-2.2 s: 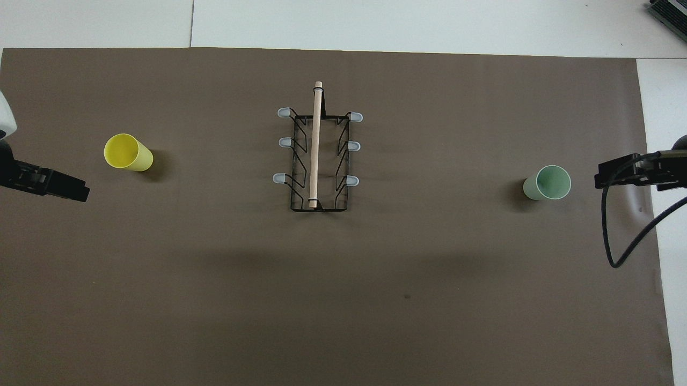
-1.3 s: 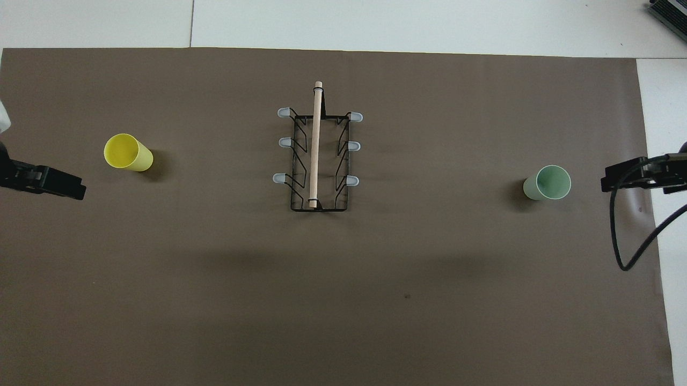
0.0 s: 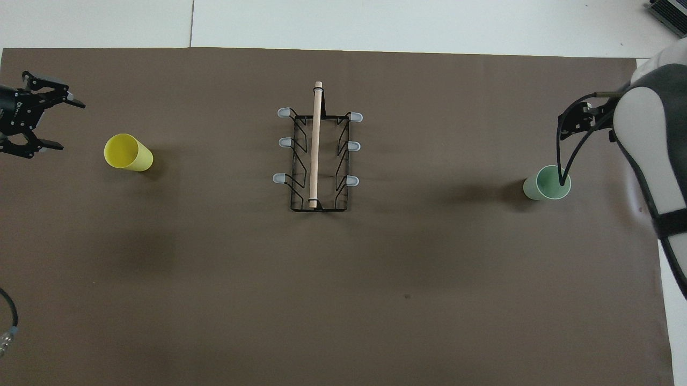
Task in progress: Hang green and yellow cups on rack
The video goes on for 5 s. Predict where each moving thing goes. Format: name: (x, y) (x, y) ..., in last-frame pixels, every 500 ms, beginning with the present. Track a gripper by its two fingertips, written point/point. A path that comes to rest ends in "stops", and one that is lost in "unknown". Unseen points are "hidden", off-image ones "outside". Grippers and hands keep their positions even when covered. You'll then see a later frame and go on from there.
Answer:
yellow cup: (128, 152) (128, 152) (128, 152) (128, 152) (132, 156) (140, 159) (153, 159) (146, 139) (162, 139) (201, 146) (235, 145)
pale green cup: (547, 183) (547, 183) (547, 183) (547, 183) (548, 183) (552, 182) (537, 177) hidden (441, 149) (430, 147) (421, 147)
robot's left gripper: (77, 105)/(57, 144) (64, 87)/(70, 129) (85, 110)/(93, 146) (115, 137)/(114, 173) (129, 146)/(129, 182) (147, 149)/(149, 184) (158, 148)/(160, 173) (151, 122)/(152, 150) (164, 113)/(155, 143) (206, 127)/(182, 150) (247, 124)/(220, 140)
robot's right gripper: (612, 137)/(564, 135) (565, 127)/(528, 141) (539, 136)/(512, 162) (540, 152)/(523, 184) (550, 164)/(535, 197) (551, 171)/(543, 196) (536, 162)/(524, 187) (488, 151)/(469, 172) (445, 138)/(425, 158) (427, 131)/(414, 156) (425, 129)/(415, 157)

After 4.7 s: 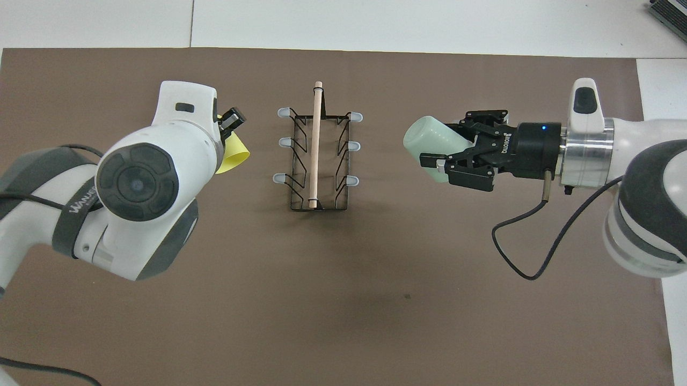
yellow cup: (224, 150) (245, 141) (259, 155) (268, 169) (286, 181) stops
pale green cup: (433, 148) (409, 146) (372, 149) (369, 167) (358, 172) (354, 176) (353, 178) (345, 187) stops
robot's left gripper: (229, 122)/(203, 142) (254, 124)/(227, 140) (271, 137)/(245, 153) (277, 148)/(252, 164) (287, 149)/(252, 174) (259, 119)/(227, 149) (215, 92)/(181, 124) (177, 101)/(134, 121) (121, 146)/(71, 151) (98, 178)/(46, 173) (81, 173)/(22, 162)
robot's right gripper: (432, 132)/(422, 159) (407, 128)/(397, 154) (370, 131)/(359, 157) (368, 148)/(360, 175) (356, 154)/(348, 182) (353, 158)/(344, 185) (352, 160)/(343, 186) (360, 158)/(346, 192) (389, 142)/(373, 177) (443, 127)/(426, 167) (443, 127)/(426, 167)

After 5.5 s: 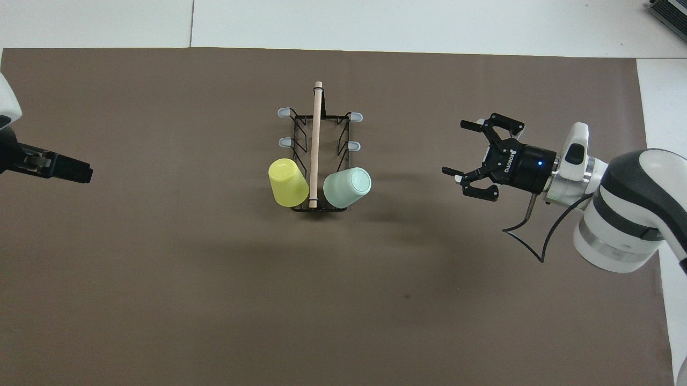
robot's left gripper: (84, 174)/(25, 162) (90, 184)/(31, 171) (90, 189)/(31, 175) (87, 193)/(28, 181) (75, 192)/(16, 182) (83, 193)/(23, 181) (85, 193)/(26, 182) (91, 194)/(34, 184) (93, 198)/(35, 190) stops
robot's right gripper: (459, 126)/(443, 168) (477, 106)/(452, 142) (532, 116)/(510, 157) (584, 132)/(551, 168) (627, 170)/(571, 178) (670, 204)/(611, 203) (666, 202)/(608, 204) (661, 207)/(601, 207) (674, 209)/(613, 207) (671, 208)/(611, 206) (670, 194)/(610, 192)

